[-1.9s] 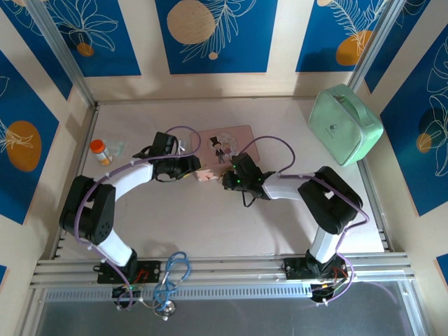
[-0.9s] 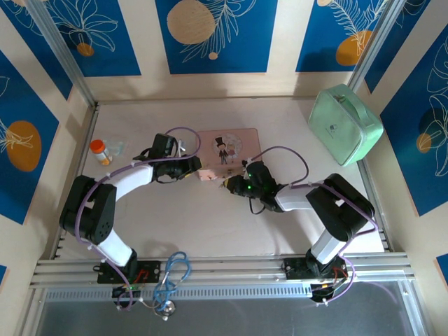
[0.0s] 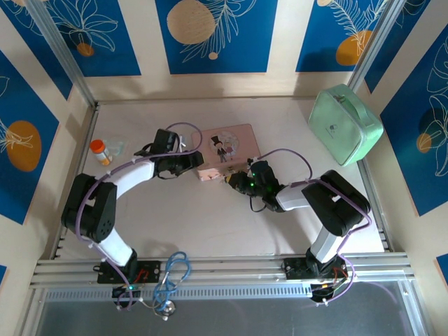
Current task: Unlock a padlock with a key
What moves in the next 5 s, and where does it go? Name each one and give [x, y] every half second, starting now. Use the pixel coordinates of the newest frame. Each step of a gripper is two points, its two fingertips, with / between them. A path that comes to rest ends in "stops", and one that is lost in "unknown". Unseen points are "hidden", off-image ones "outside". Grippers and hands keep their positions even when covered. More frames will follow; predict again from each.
small blue padlock: [226, 178] [227, 178] [228, 179] [228, 179] [229, 179] [230, 179] [232, 177] [241, 180] [241, 191] [234, 205] [227, 208]
small silver key: [222, 181] [223, 181] [224, 182] [224, 182] [225, 182] [226, 181] [228, 179] [237, 182] [238, 194] [231, 210] [223, 213]
right gripper: [225, 180]/[227, 177] [227, 180]/[228, 177] [227, 180]/[229, 177] [227, 181]/[229, 178] [228, 181]/[229, 178] [229, 180]/[231, 177] [231, 178]/[232, 176] [240, 181]/[241, 179] [240, 192]/[242, 189] [234, 206]/[236, 204] [226, 210]/[228, 208]

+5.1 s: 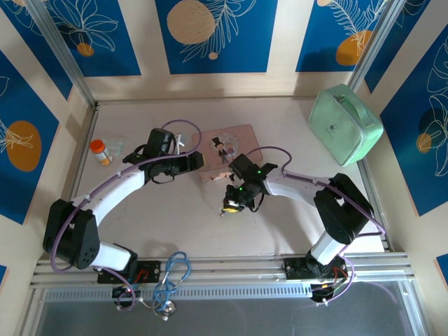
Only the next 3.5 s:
left gripper: [203, 160]/[193, 167] [203, 161]/[193, 168] [201, 163]/[191, 170] [176, 142]/[162, 151] [159, 161]/[129, 159] [148, 162]/[112, 166] [155, 162]/[120, 163] [162, 162]/[128, 160]
right gripper: [224, 211]/[226, 208] [225, 210]/[227, 206] [232, 202]/[239, 199] [259, 186]/[270, 192] [284, 178]/[304, 187] [288, 173]/[322, 179] [285, 164]/[318, 168] [281, 156]/[314, 158]

